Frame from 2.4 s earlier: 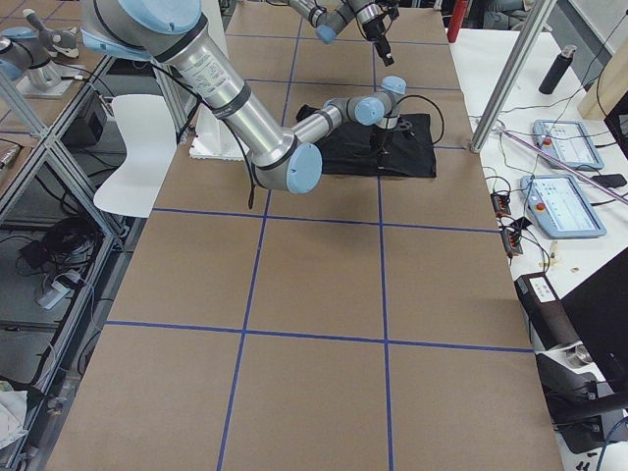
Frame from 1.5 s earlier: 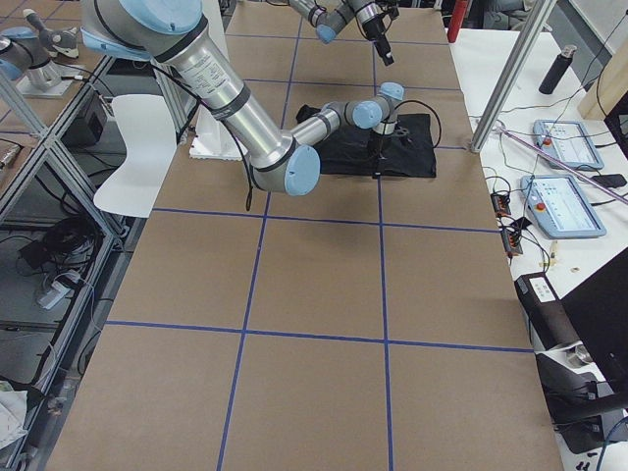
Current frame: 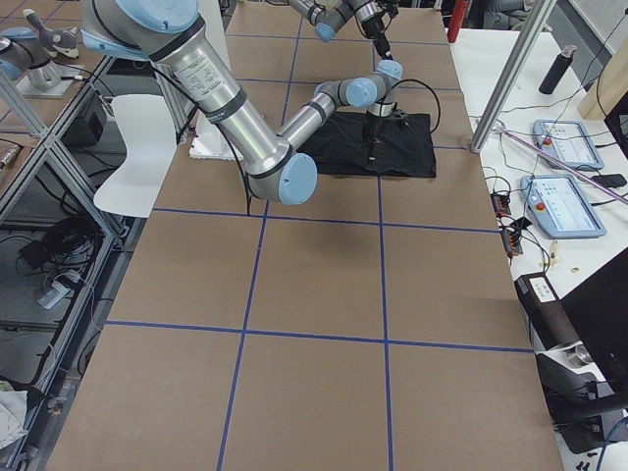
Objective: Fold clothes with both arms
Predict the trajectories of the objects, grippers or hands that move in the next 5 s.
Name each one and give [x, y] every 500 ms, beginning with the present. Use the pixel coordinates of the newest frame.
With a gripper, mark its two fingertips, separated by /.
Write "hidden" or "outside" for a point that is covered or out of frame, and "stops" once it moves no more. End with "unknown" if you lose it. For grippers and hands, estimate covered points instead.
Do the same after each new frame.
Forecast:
robot's left gripper: [388, 64]/[391, 63] [385, 60]/[388, 61] [381, 58]/[385, 60] [380, 59]/[383, 60] [379, 59]/[383, 60] [379, 59]/[383, 61] [379, 60]/[383, 61] [379, 60]/[382, 61] [357, 69]/[361, 70] [325, 86]/[330, 85] [305, 99]/[311, 99]
robot's right gripper: [363, 150]/[368, 164] [363, 142]/[368, 156] [346, 149]/[351, 160] [335, 155]/[340, 164] [332, 159]/[337, 167] [334, 166]/[339, 174] [334, 178]/[340, 187] [333, 164]/[339, 176] [332, 138]/[337, 154] [333, 123]/[337, 142] [332, 130]/[335, 151]

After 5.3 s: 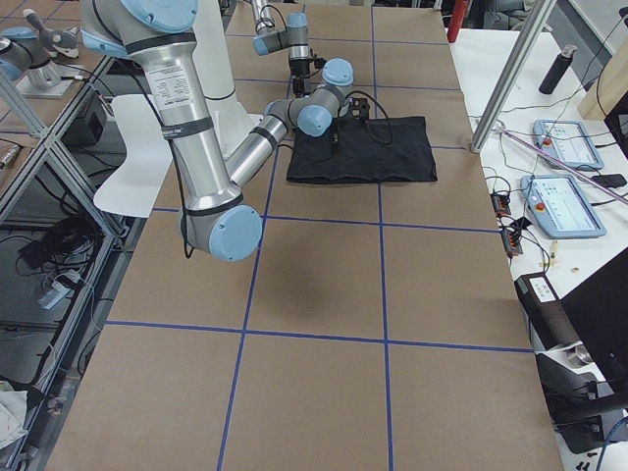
robot's left gripper: [300, 105]/[306, 106] [293, 117]/[299, 119] [293, 120]/[299, 123] [296, 122]/[300, 124] [304, 119]/[304, 119] [307, 108]/[308, 108] stops
robot's right gripper: [332, 131]/[334, 152] [332, 130]/[333, 152] [332, 130]/[333, 152] [332, 130]/[333, 152] [331, 131]/[332, 153] [325, 128]/[324, 150] [317, 134]/[311, 154] [314, 144]/[307, 164] [308, 150]/[301, 169] [302, 153]/[295, 171] [303, 155]/[296, 173]

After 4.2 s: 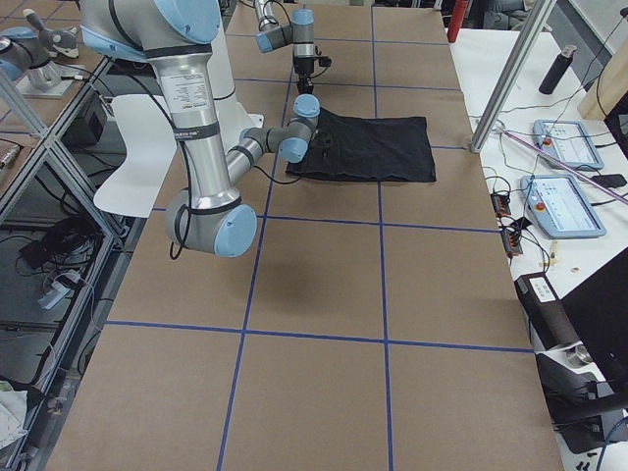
robot's left gripper: [306, 108]/[306, 108] [306, 108]/[306, 108] [306, 108]/[306, 108] [306, 108]/[306, 108] [306, 108]/[306, 108] [306, 107]/[306, 108] [304, 103]/[304, 103] [296, 99]/[296, 99] [290, 93]/[290, 93] [317, 93]/[317, 93] [357, 100]/[357, 100]
robot's right gripper: [306, 151]/[299, 169] [302, 154]/[295, 172] [303, 155]/[296, 173] [303, 159]/[297, 172] [301, 163]/[300, 167] [303, 160]/[302, 161] [294, 145]/[293, 146] [280, 135]/[279, 136] [292, 133]/[292, 134] [320, 133]/[319, 134] [342, 132]/[341, 133]

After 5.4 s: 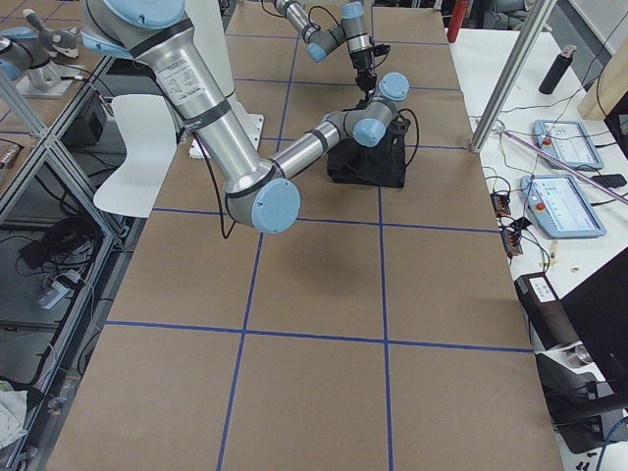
robot's left gripper: [370, 101]/[370, 101] [381, 109]/[382, 109] [386, 108]/[386, 108] [387, 108]/[387, 108] [387, 109]/[389, 109] [386, 105]/[396, 104] [392, 95]/[404, 93] [389, 82]/[400, 80] stops
robot's right gripper: [365, 137]/[364, 138] [381, 142]/[380, 143] [388, 151]/[387, 152] [391, 157]/[390, 158] [392, 154]/[391, 155] [400, 142]/[390, 156] [393, 128]/[382, 145] [385, 138]/[378, 155] [388, 151]/[382, 168] [401, 166]/[396, 183] [414, 172]/[410, 189]

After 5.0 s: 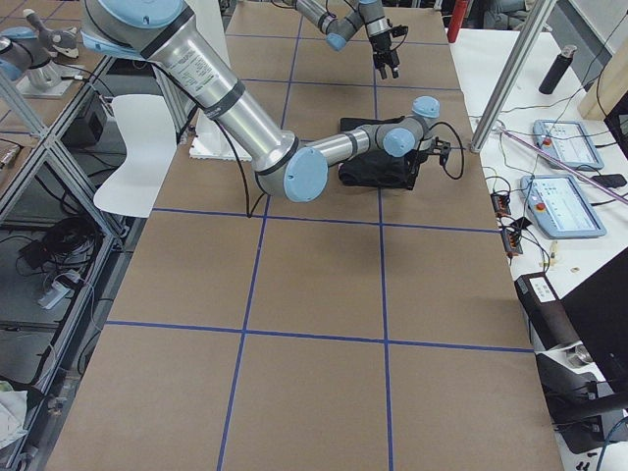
robot's left gripper: [385, 79]/[395, 78] [389, 64]/[394, 66] [388, 27]/[388, 32] outside/[377, 8] outside outside outside outside/[347, 0] stops
robot's right gripper: [414, 172]/[410, 189] [434, 172]/[433, 191] [431, 194]/[435, 215] [416, 241]/[424, 267] [410, 265]/[418, 296] [400, 283]/[405, 317] [373, 301]/[375, 336] [352, 284]/[352, 318] [346, 277]/[345, 310] [345, 283]/[344, 317] [338, 295]/[339, 329]

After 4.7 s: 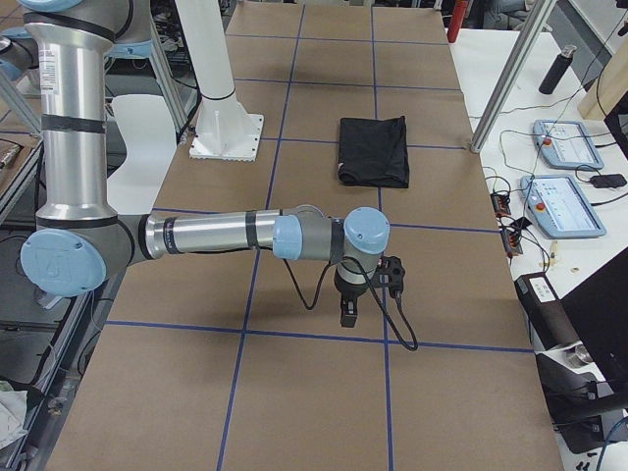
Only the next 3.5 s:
robot's right gripper: [344, 288]/[344, 321] [334, 298]/[336, 332] stops

